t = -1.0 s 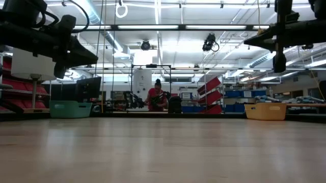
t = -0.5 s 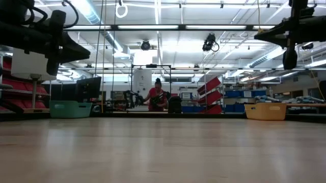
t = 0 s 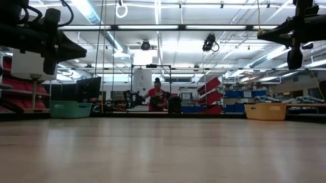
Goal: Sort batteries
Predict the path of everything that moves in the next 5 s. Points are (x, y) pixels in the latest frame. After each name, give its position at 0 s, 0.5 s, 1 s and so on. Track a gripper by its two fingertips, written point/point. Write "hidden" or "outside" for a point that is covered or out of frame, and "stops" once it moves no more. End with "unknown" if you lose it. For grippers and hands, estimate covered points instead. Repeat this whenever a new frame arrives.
robot's left gripper: (86, 55)/(87, 52) (82, 73)/(84, 70) (89, 48)/(90, 47) (90, 42)/(90, 40) stops
robot's right gripper: (257, 37)/(257, 38) (255, 45)/(255, 46) (253, 41)/(252, 41) (265, 22)/(265, 24) (286, 9)/(284, 11) (276, 30)/(274, 32) stops

